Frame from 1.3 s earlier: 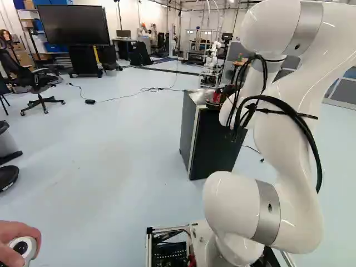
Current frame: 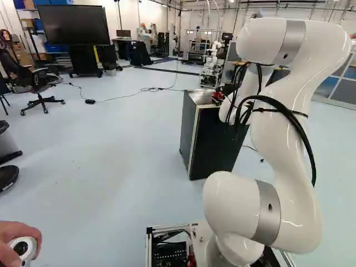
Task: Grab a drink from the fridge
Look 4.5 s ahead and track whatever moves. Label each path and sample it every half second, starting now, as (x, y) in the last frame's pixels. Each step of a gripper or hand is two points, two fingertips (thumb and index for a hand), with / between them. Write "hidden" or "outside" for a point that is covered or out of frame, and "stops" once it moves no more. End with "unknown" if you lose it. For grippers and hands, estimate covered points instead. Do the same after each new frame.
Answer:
red drink can: (217, 97) (219, 95) (220, 90) (220, 88) (217, 87) (212, 89) (205, 94) (200, 103) (198, 110) (197, 116)
human hand: (19, 264)/(36, 257) (18, 264)/(36, 257) (17, 264)/(35, 256) (10, 262)/(29, 255) (3, 265)/(18, 263) outside outside outside outside outside
robot's right gripper: (212, 96)/(219, 95) (213, 92)/(220, 91) (214, 87)/(221, 86) (214, 85)/(221, 84) (211, 85)/(218, 84) (206, 87)/(214, 86) (200, 93)/(207, 92) (194, 103)/(202, 103) (192, 112)/(200, 112) (191, 118)/(200, 117)

